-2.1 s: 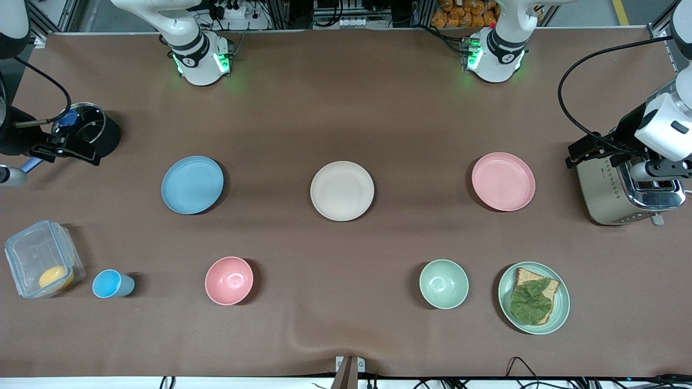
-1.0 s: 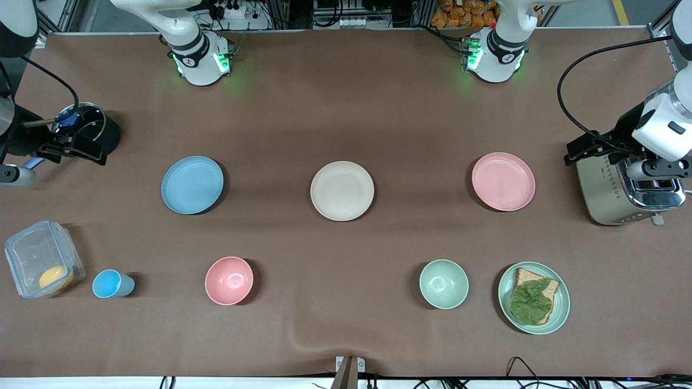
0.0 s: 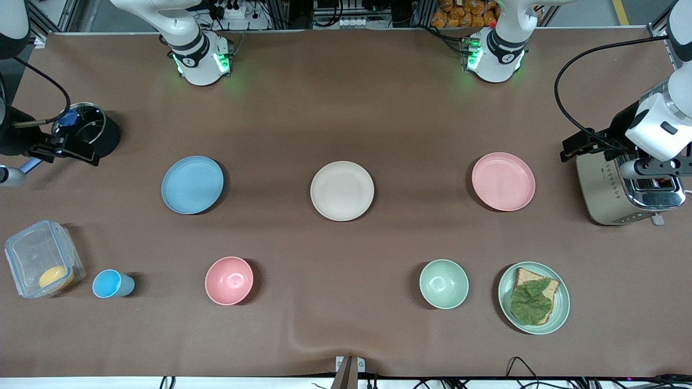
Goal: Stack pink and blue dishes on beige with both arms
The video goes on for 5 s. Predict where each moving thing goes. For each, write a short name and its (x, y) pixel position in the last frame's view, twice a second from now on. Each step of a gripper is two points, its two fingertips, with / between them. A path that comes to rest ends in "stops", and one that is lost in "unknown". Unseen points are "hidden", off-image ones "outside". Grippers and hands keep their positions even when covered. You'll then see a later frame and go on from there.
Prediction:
pink plate: (503, 182) (503, 182) (503, 182) (503, 182) (503, 182) (503, 182) (503, 182) (488, 186) (472, 192) (442, 194) (370, 189)
robot's left gripper: (563, 158)/(604, 157) (563, 158)/(604, 157) (563, 158)/(603, 157) (570, 161)/(609, 160) (542, 177)/(576, 178) (526, 177)/(554, 179) (523, 178)/(544, 180) (524, 179)/(528, 180) (522, 187)/(523, 187) (471, 198)/(473, 198) (396, 195)/(397, 196)
robot's right gripper: (56, 159)/(97, 162) (55, 159)/(96, 162) (55, 159)/(96, 162) (55, 159)/(96, 162) (51, 155)/(90, 160) (72, 169)/(106, 169) (110, 177)/(139, 176) (128, 188)/(152, 184) (149, 191)/(170, 187) (153, 190)/(171, 185) (166, 187)/(173, 184)

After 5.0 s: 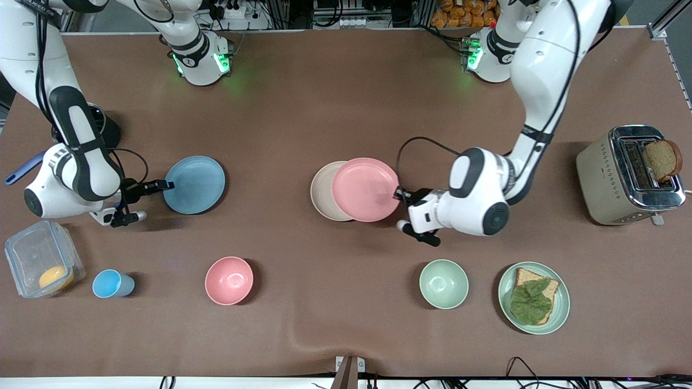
pink plate: (365, 189) (343, 191) (342, 191) (342, 191) (342, 191) (342, 191) (342, 191) (342, 191) (342, 191) hidden hidden
blue plate: (195, 185) (195, 182) (197, 182) (224, 183) (273, 184) (312, 176) (333, 178) (340, 185) stops
robot's left gripper: (393, 195)/(395, 196) (364, 191)/(365, 192) (369, 199)/(387, 207) (428, 214)/(460, 228) (543, 231)/(585, 238) (553, 177)/(597, 179) (557, 171)/(600, 174) (554, 166)/(597, 168) (559, 167)/(602, 168) stops
robot's right gripper: (166, 186)/(173, 184) (169, 185)/(170, 185) (168, 186)/(168, 186) (190, 189)/(191, 189) (237, 189)/(238, 188) (286, 171)/(287, 171) (298, 178)/(299, 178) (310, 180)/(312, 180) (300, 191)/(318, 189) (250, 201)/(278, 203) (164, 207)/(194, 213)

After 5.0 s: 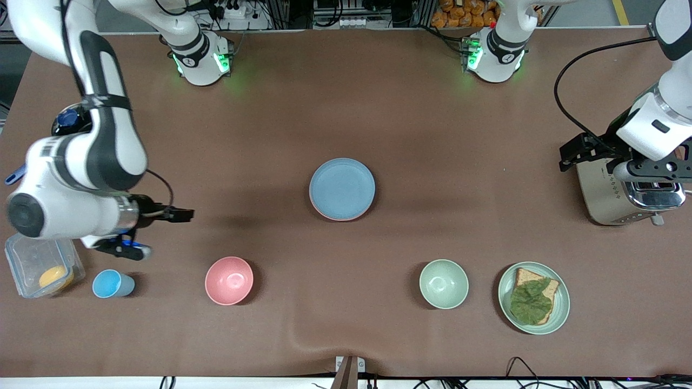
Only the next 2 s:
robot's right gripper: (160, 207)/(190, 213) (91, 199)/(124, 204) (45, 152)/(84, 157) stops

